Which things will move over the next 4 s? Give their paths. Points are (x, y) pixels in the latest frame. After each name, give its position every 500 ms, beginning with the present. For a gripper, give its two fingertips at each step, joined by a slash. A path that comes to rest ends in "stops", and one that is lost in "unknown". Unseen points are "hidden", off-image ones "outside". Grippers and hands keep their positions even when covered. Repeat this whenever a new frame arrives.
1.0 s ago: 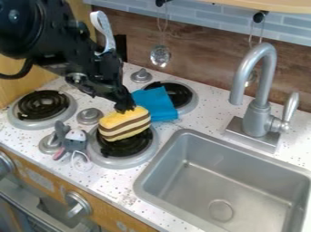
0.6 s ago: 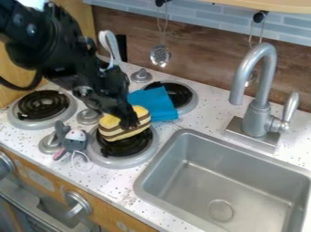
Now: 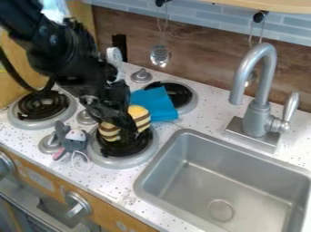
yellow and brown striped plush cake: (124, 124) (124, 123) (123, 122) (99, 95) (74, 67) (52, 68) (32, 89) (31, 92) (28, 96)
folded blue cloth: (152, 104) (152, 104) (152, 104) (149, 105) (146, 106) stops
black robot gripper: (131, 140)/(110, 119) (131, 137)/(113, 119) (132, 137)/(117, 122) (112, 107)/(94, 93) (91, 78)/(70, 64) (72, 77)/(50, 64) (52, 97)/(32, 84) (56, 100)/(31, 85) (57, 101)/(27, 86)

